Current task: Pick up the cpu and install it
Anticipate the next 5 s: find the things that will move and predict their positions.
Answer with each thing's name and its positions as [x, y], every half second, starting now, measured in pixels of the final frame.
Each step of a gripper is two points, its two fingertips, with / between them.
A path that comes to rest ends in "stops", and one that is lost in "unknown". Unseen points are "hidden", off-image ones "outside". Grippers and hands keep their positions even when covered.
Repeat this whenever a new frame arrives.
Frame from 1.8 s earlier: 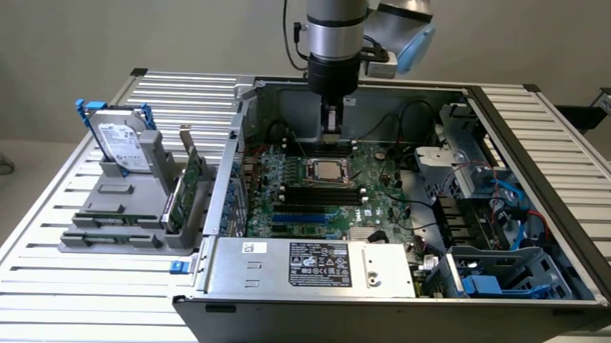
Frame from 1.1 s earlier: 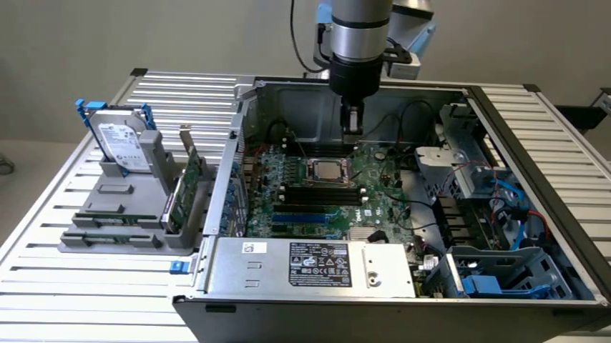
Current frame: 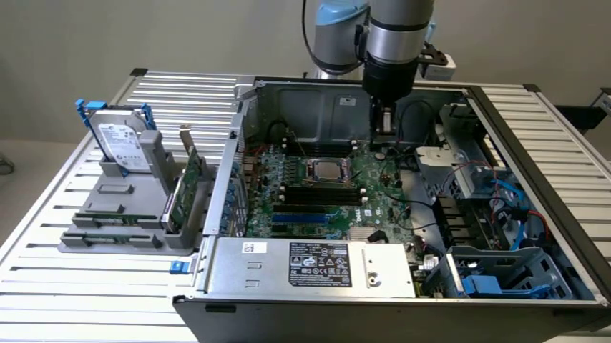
metal CPU socket lever: [359, 172] [359, 172] [358, 172] [357, 171] [356, 169] [350, 166] [346, 164] [341, 167] [330, 174] stops
gripper: [376, 150]/[376, 149] [387, 150]/[387, 150] [387, 153]/[387, 153] [385, 155]/[385, 155] [378, 155]/[378, 155] [370, 155]/[369, 154] [361, 154]/[361, 153] [354, 153]/[354, 153] [346, 153]/[346, 152] [337, 153]/[337, 153] [327, 153]/[327, 153]

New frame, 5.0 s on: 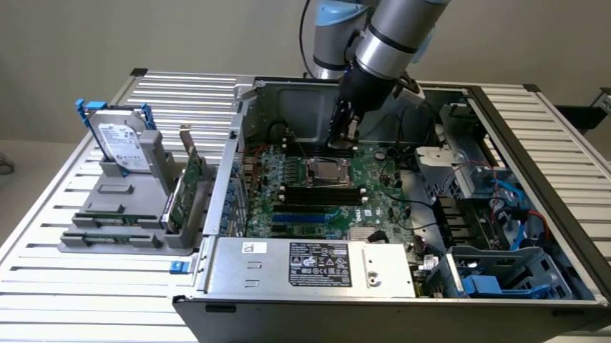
gripper: [327, 153]/[327, 153] [320, 155]/[320, 155] [314, 157]/[314, 157] [313, 160]/[313, 160] [313, 161]/[313, 161] [312, 162]/[312, 162] [311, 163]/[311, 163] [310, 166]/[310, 166] [309, 168]/[309, 168] [307, 167]/[307, 167] [302, 165]/[302, 165]

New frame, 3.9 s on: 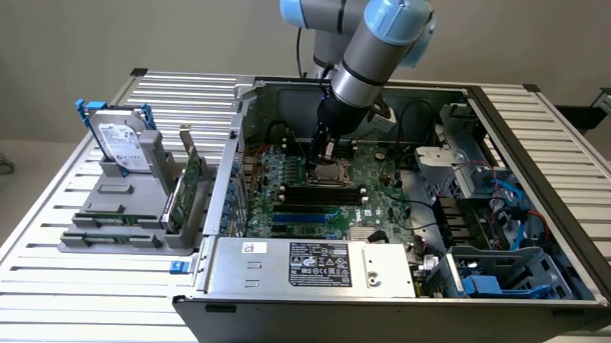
gripper: [309, 168]/[309, 168] [308, 168]/[308, 168] [303, 166]/[303, 165] [297, 164]/[297, 164] [291, 164]/[291, 164] [291, 164]/[291, 164] [291, 164]/[291, 163] [291, 164]/[291, 163] [291, 161]/[291, 160] stops

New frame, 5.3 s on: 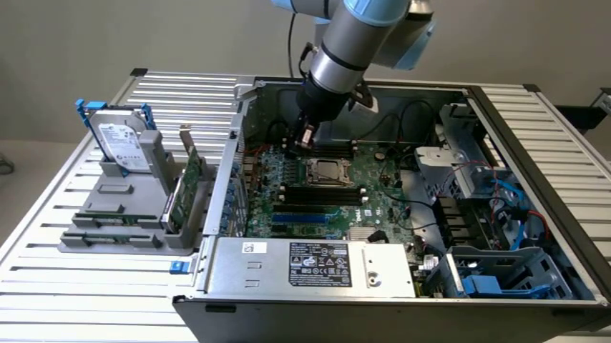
gripper: [290, 157]/[290, 157] [291, 156]/[291, 156] [292, 155]/[292, 155] [292, 155]/[292, 154] [292, 155]/[292, 154] [292, 154]/[292, 154] [292, 150]/[292, 150] [292, 146]/[292, 146] [293, 143]/[293, 143] stops

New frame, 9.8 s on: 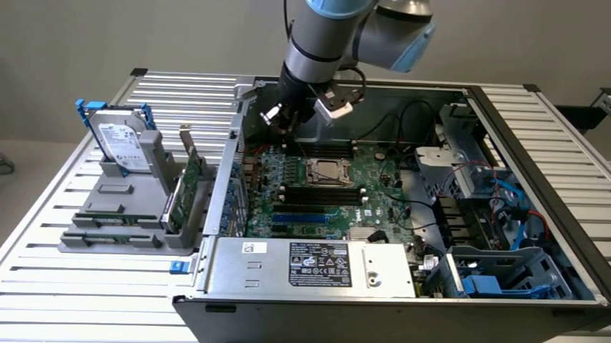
metal CPU socket lever: [299, 144] [300, 143] [302, 142] [303, 142] [306, 141] [311, 143] [316, 145] [322, 147] stops
gripper: [285, 137]/[285, 137] [286, 137]/[287, 137] [290, 137]/[290, 137] [293, 136]/[293, 136] [296, 135]/[296, 135] [300, 135]/[300, 135] [304, 135]/[305, 135] [309, 135]/[309, 135] [311, 137]/[311, 137] [311, 141]/[311, 140] [310, 144]/[311, 144]

